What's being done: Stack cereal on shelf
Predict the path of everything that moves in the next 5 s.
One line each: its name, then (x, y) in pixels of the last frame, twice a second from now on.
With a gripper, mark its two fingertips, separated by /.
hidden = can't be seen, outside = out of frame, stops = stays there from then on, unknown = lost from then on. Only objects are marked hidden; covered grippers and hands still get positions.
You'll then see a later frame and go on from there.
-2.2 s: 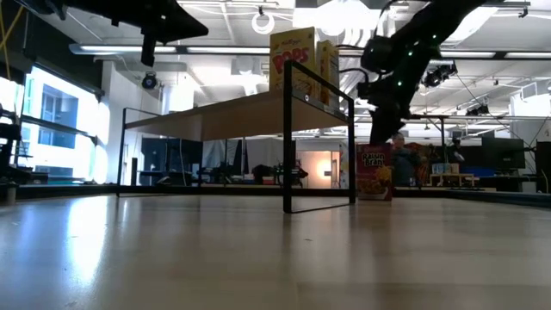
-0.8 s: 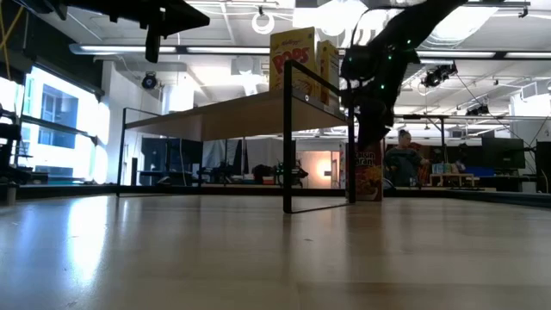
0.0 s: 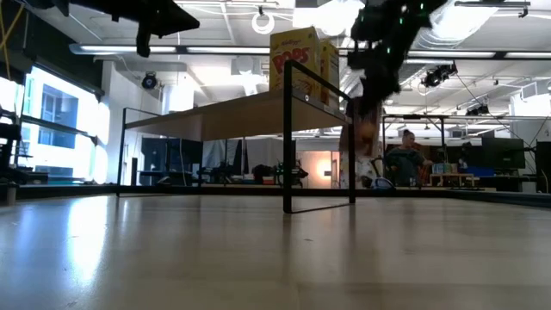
purple Raisin Bran cereal box: (359, 127) (287, 40) (272, 60) (262, 75) (262, 83) stops
robot's left gripper: (199, 23)/(199, 23) (194, 36)/(197, 29) (195, 47)/(199, 37) (200, 59)/(205, 49) (208, 71)/(213, 61) (203, 53)/(207, 43) (189, 21)/(190, 6) outside (192, 3)/outside outside outside
robot's right gripper: (360, 114)/(361, 115) (292, 29)/(298, 33) (271, 59)/(276, 63) (271, 67)/(277, 72) (265, 63)/(278, 75) (267, 45)/(279, 60) (307, 24)/(317, 39) (371, 16)/(378, 32) (418, 16)/(427, 47) (410, 13)/(417, 43) (406, 19)/(413, 46)

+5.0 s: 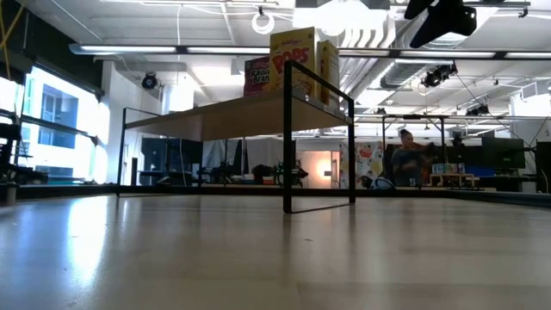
purple Raisin Bran cereal box: hidden hidden hidden hidden hidden hidden hidden (138, 2) (190, 24) (214, 61) (220, 65)
robot's left gripper: outside outside outside outside outside outside outside outside (186, 18)/(180, 10) (215, 57)/(208, 55) (224, 55)/(214, 53)
robot's right gripper: (406, 19)/(413, 46) (402, 22)/(410, 47) (401, 22)/(409, 47) (399, 23)/(408, 47) (397, 23)/(406, 47) (396, 24)/(405, 47) (396, 25)/(405, 47) (395, 24)/(405, 47) (388, 26)/(405, 49) stops

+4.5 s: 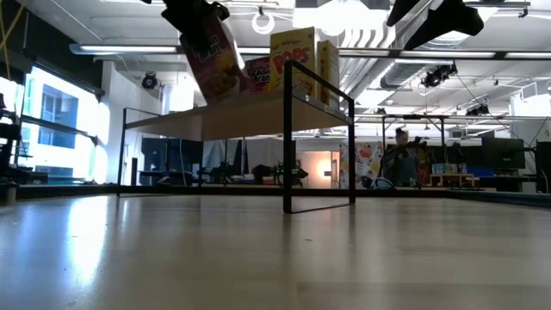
purple Raisin Bran cereal box: (214, 61) (220, 65) (226, 69) (230, 71) (230, 71) (233, 71) (240, 71) (247, 71) stops
robot's left gripper: (215, 57)/(208, 55) (224, 55)/(214, 53) (231, 52)/(220, 51) (237, 14)/(231, 11) (193, 17)/(193, 16) (193, 78)/(193, 78) (216, 79)/(216, 79) (219, 82)/(219, 82) (215, 70)/(215, 70) (235, 85)/(235, 85) (234, 91)/(234, 91)

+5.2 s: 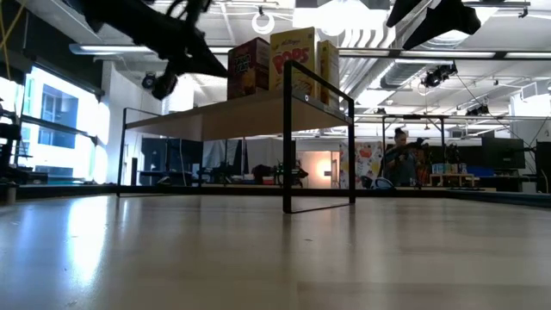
blue Rice Krispies cereal box: hidden hidden hidden hidden hidden hidden hidden (331, 19) (304, 46) (216, 93) (230, 134)
robot's left gripper: (228, 75)/(228, 75) (191, 24)/(191, 24) (195, 28)/(195, 28) (195, 27)/(195, 27) (195, 27)/(195, 27) (196, 25)/(196, 25) (197, 20)/(197, 20) (197, 20)/(197, 20) (197, 18)/(197, 18) outside outside
robot's right gripper: (387, 26)/(403, 48) outside/(488, 24) outside outside outside outside outside outside/(446, 21) (317, 0)/(325, 17) (227, 67)/(241, 80) (238, 93)/(252, 103)

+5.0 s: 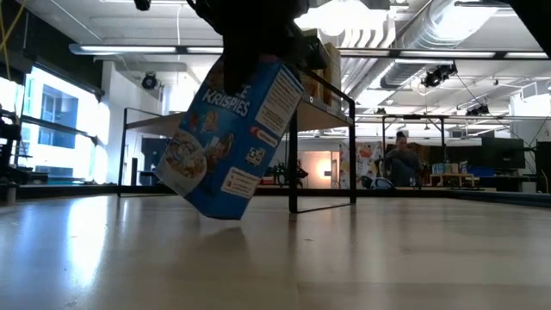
blue Rice Krispies cereal box: (230, 134) (212, 146) (199, 147) (195, 147) (195, 147) (195, 147) (195, 147) (195, 147) (195, 147) (195, 143) (195, 139)
robot's left gripper: outside outside outside outside outside outside outside (190, 48)/(166, 14) (204, 98)/(180, 76) (206, 139)/(180, 125) (204, 147)/(182, 136)
robot's right gripper: (238, 93)/(252, 103) (225, 87)/(255, 108) (224, 47)/(253, 76) (387, 18)/(383, 46) outside (394, 23)/(408, 58) (371, 27)/(383, 57) (372, 28)/(384, 58) (370, 35)/(384, 62) stops

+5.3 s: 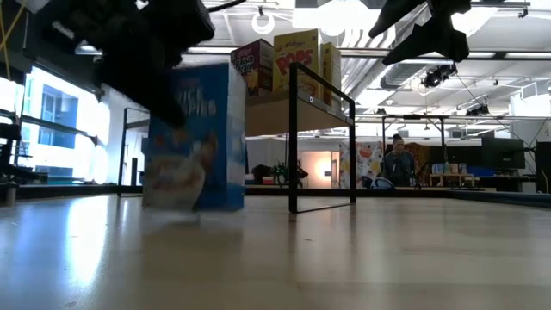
blue Rice Krispies cereal box: (195, 137) (189, 80) (182, 23) (217, 75) (220, 85) (220, 85) (218, 88) stops
robot's left gripper: (204, 137)/(188, 127) (157, 41)/(142, 23) (180, 25)/(179, 20) (213, 72)/(213, 69) (219, 87)/(220, 82) (218, 88)/(219, 83) (218, 89)/(219, 82) (217, 79)/(218, 72) (214, 46)/(217, 39) (212, 16)/(213, 15) (204, 61)/(204, 61)

